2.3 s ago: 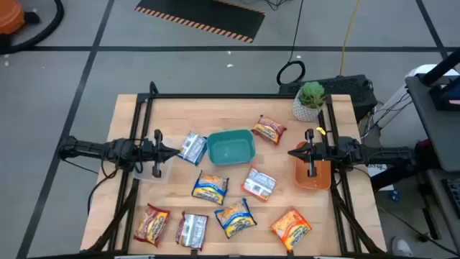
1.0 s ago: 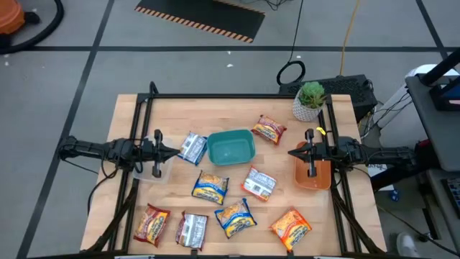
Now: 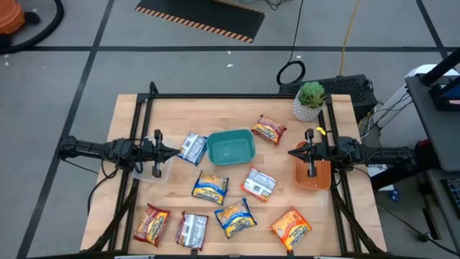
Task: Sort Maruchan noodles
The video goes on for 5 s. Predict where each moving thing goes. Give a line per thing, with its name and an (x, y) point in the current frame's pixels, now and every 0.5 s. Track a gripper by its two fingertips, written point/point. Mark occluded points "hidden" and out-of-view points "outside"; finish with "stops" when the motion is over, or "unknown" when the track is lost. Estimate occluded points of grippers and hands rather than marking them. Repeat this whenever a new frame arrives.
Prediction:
robot's right gripper: (288, 154)/(288, 154) (288, 154)/(288, 154) (288, 154)/(288, 154) (288, 154)/(288, 154) (288, 154)/(288, 154) (288, 154)/(288, 154) (290, 145)/(290, 145) (287, 142)/(287, 142) (273, 140)/(273, 140) (269, 128)/(269, 128) (268, 134)/(268, 134)

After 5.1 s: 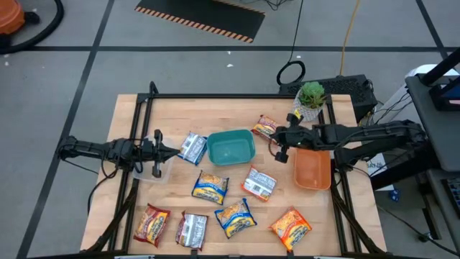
dark red noodle packet: (269, 129) (269, 129) (269, 129) (269, 129) (269, 129) (269, 128) (268, 123) (267, 124) (263, 122) (254, 122) (241, 126)
robot's left gripper: (180, 152)/(180, 152) (180, 152)/(180, 152) (180, 152)/(180, 152) (180, 152)/(180, 152) (180, 152)/(180, 152) (180, 152)/(180, 152) (180, 152)/(180, 152) (180, 156)/(180, 156) (180, 152)/(180, 152) (181, 135)/(184, 146) (194, 134)/(197, 150)
robot's right gripper: (269, 135)/(269, 135) (272, 145)/(272, 144) (275, 152)/(276, 144) (274, 150)/(276, 143) (275, 146)/(277, 139) (274, 142)/(274, 141) (272, 135)/(272, 135) (272, 123)/(272, 123) (270, 115)/(271, 115) (264, 111)/(264, 111) (253, 116)/(253, 116)

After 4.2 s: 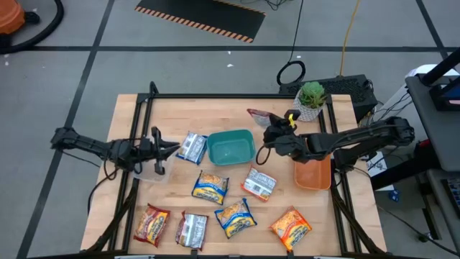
dark red noodle packet: (262, 120) (248, 124) (239, 129) (234, 142) (229, 147) (227, 149) (227, 152) (218, 149) (207, 144) (196, 140) (185, 137)
robot's left gripper: (180, 144)/(181, 147) (185, 135)/(187, 150) (199, 134)/(202, 150) (204, 135)/(205, 152) (218, 140)/(218, 156) (226, 139)/(227, 155) (228, 149)/(227, 158) (227, 150)/(227, 157) (219, 150)/(219, 157) (192, 136)/(192, 142) (177, 132)/(177, 138)
robot's right gripper: (269, 113)/(269, 113) (263, 110)/(263, 110) (249, 121)/(249, 121) (243, 134)/(243, 134) (238, 140)/(238, 140) (236, 142)/(236, 142) (235, 145)/(235, 145) (234, 144)/(234, 144) (239, 142)/(241, 137) (244, 139)/(246, 135) (244, 140)/(246, 135)

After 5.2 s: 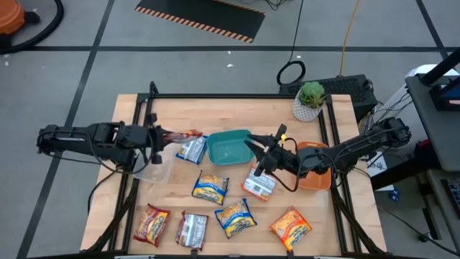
dark red noodle packet: (182, 137) (177, 135) (161, 138) (158, 145) (156, 148) (154, 151) (153, 154) (155, 152) (156, 150) stops
robot's left gripper: (175, 133)/(175, 140) (169, 132)/(170, 138) (153, 134)/(154, 140) (153, 140)/(153, 146) (158, 142)/(157, 148) (151, 142)/(150, 147) (158, 143)/(156, 149) (167, 140)/(164, 146) (163, 139)/(161, 145) (164, 138)/(162, 144) (156, 141)/(154, 147)
robot's right gripper: (244, 140)/(246, 135) (244, 140)/(246, 135) (245, 139)/(248, 134) (245, 138)/(248, 133) (245, 138)/(248, 134) (250, 138)/(252, 133) (251, 139)/(254, 135) (252, 137)/(255, 133) (257, 143)/(260, 139) (260, 144)/(263, 140) (261, 148)/(264, 144)

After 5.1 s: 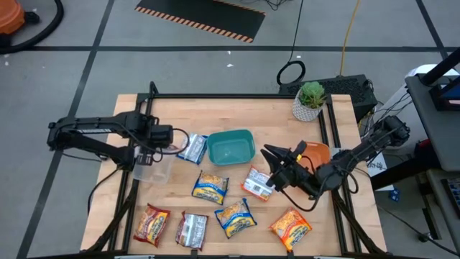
robot's left gripper: (153, 142)/(152, 148) (149, 142)/(149, 147) (155, 142)/(155, 148) (155, 141)/(155, 148) (155, 136)/(155, 147) (150, 128)/(154, 139) (176, 142)/(179, 154) (180, 171)/(180, 184) (178, 180)/(178, 194) stops
robot's right gripper: (261, 150)/(264, 145) (262, 153)/(265, 148) (262, 152)/(265, 148) (262, 153)/(265, 148) (262, 153)/(265, 148) (261, 151)/(265, 147) (243, 174)/(245, 168) (218, 205)/(218, 199) (209, 223)/(208, 217) (209, 224)/(209, 219) (211, 219)/(210, 212)

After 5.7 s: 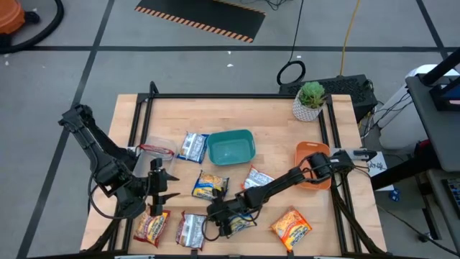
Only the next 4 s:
dark red noodle packet: (192, 231) (193, 229) (194, 226) (204, 217) (221, 205) (233, 199) (240, 199) (245, 198) (246, 197)
robot's left gripper: (180, 180)/(180, 194) (180, 181)/(180, 194) (180, 181)/(180, 194) (183, 184)/(183, 197) (191, 190)/(190, 204) (201, 191)/(201, 205) (223, 195)/(224, 210) (234, 195)/(237, 210) (239, 193)/(241, 207)
robot's right gripper: (208, 219)/(208, 211) (206, 221)/(204, 214) (205, 219)/(205, 218) (207, 207)/(207, 207) (228, 196)/(228, 196) (245, 193)/(245, 193) (255, 195)/(255, 195) stops

